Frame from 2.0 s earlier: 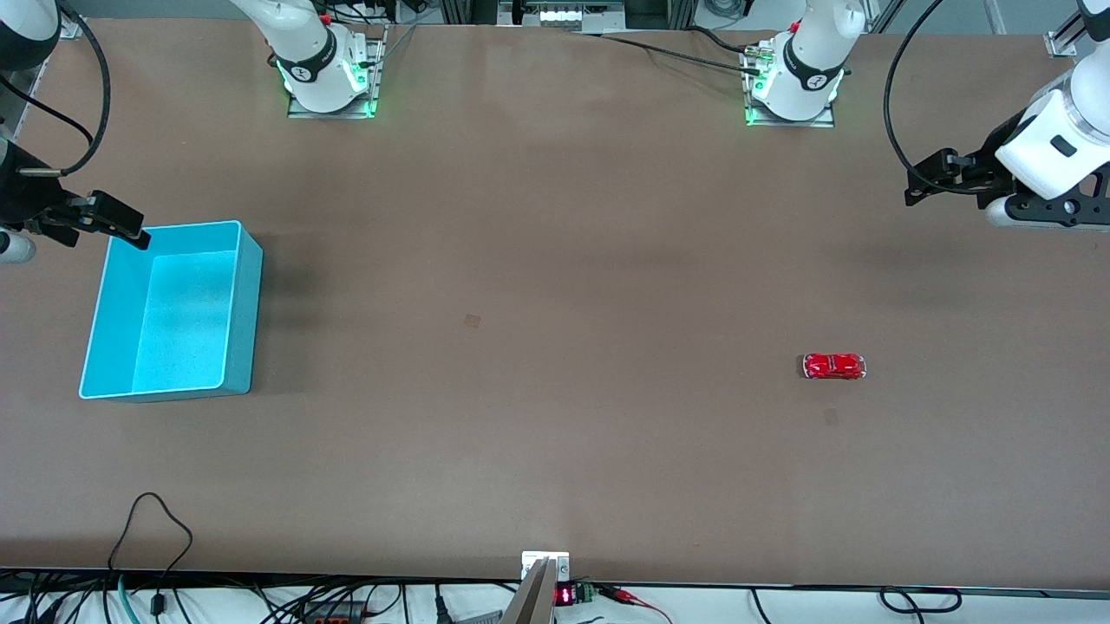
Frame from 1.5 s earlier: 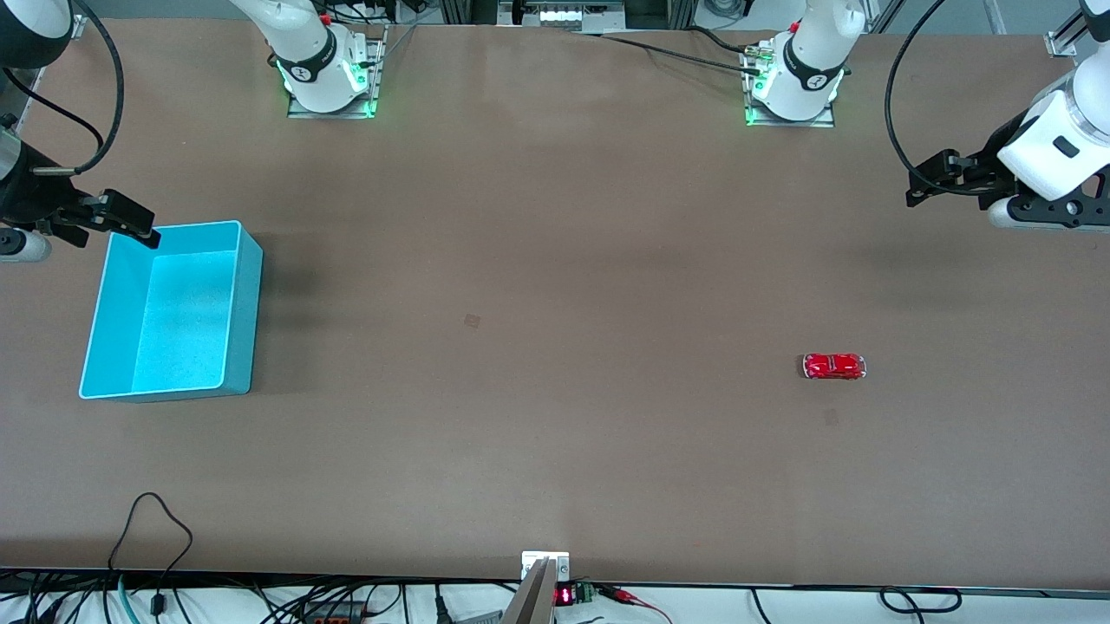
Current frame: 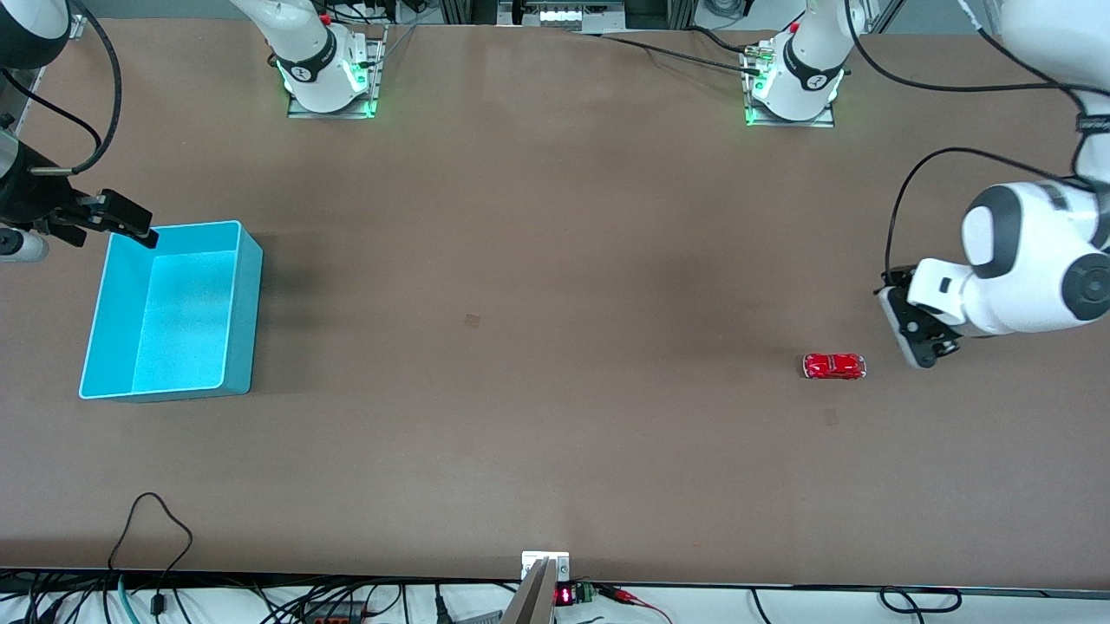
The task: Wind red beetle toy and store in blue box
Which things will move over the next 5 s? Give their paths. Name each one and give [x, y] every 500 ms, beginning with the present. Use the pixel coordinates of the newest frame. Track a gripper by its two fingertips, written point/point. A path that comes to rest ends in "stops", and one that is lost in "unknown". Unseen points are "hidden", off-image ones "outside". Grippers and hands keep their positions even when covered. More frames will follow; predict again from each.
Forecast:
red toy car: [832, 366] [832, 366] [832, 366] [832, 366] [842, 366] [894, 365] [918, 364] [834, 359] [647, 345] [477, 330] [408, 323]
robot's left gripper: [880, 291]/[902, 337] [840, 326]/[850, 371] [838, 341]/[847, 384] [838, 354]/[840, 375] [842, 354]/[845, 374] [915, 353]/[918, 373] [922, 346]/[926, 374] [955, 311]/[963, 359] [975, 277]/[997, 327] [975, 231]/[1011, 277] [969, 191]/[1019, 228]

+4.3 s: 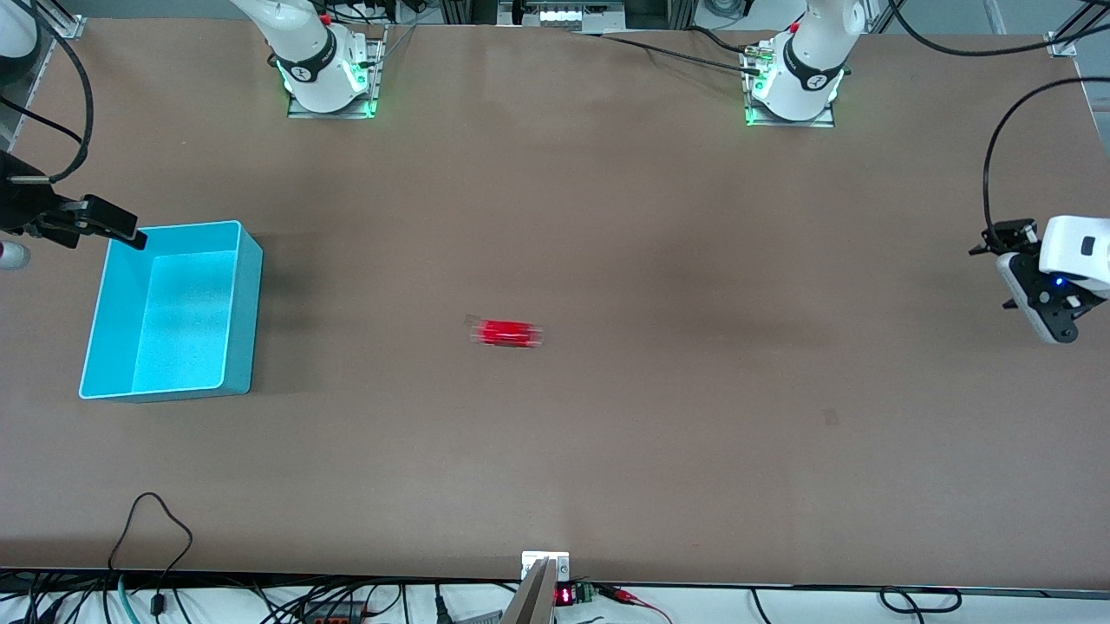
red toy car: [506, 333] [438, 326] [369, 319] [300, 312] stops
robot's left gripper: [975, 253]/[1005, 302] [972, 203]/[1016, 244] [952, 181]/[1010, 208] [909, 170]/[977, 179] [969, 225]/[1044, 227] [957, 209]/[1032, 213] [944, 200]/[1017, 205] [942, 196]/[1016, 202] [942, 195]/[1015, 201] [938, 191]/[1011, 197] [929, 191]/[1001, 198]
robot's right gripper: [78, 240]/[140, 242] [74, 236]/[136, 238] [64, 229]/[125, 232] [69, 228]/[135, 230] [110, 255]/[172, 254] [163, 298]/[216, 279] [215, 326]/[252, 287] [248, 329]/[268, 284] [273, 331]/[281, 286] [289, 332]/[294, 289] [297, 328]/[301, 287]

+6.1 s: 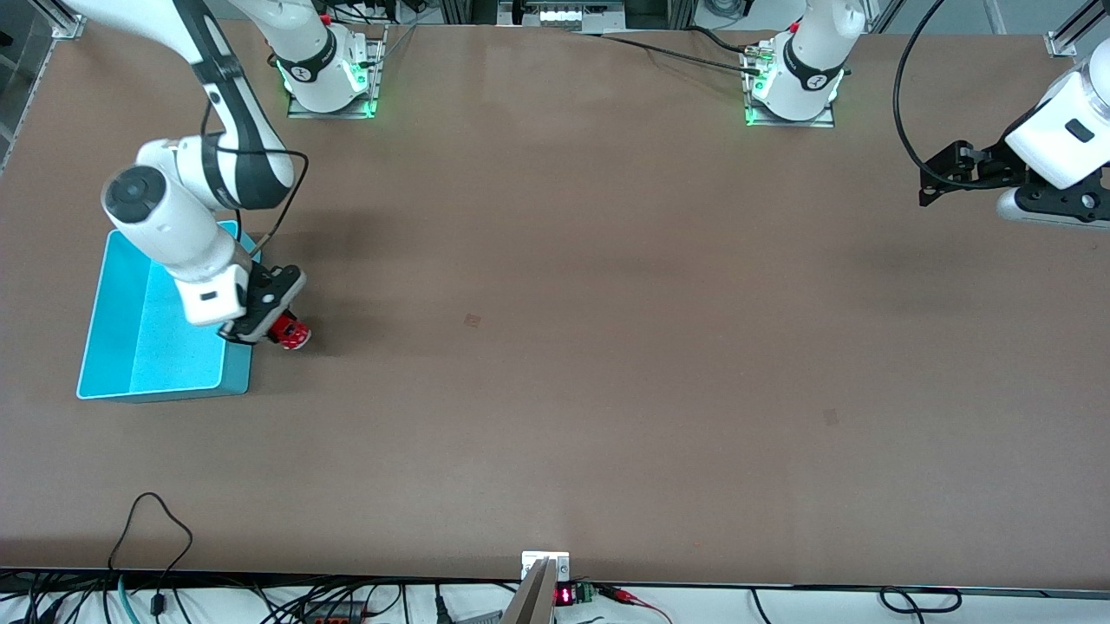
red toy car: [283, 328] [247, 318] [211, 309] [184, 302] [198, 310] stops
robot's right gripper: [270, 338]/[286, 320] [202, 329]/[227, 321] [158, 311]/[181, 312] [173, 302]/[194, 304] [189, 314]/[208, 315] [156, 321]/[198, 323] [101, 317]/[157, 316] [88, 281]/[154, 282] [74, 247]/[140, 250] [82, 227]/[146, 230] [80, 214]/[144, 216]

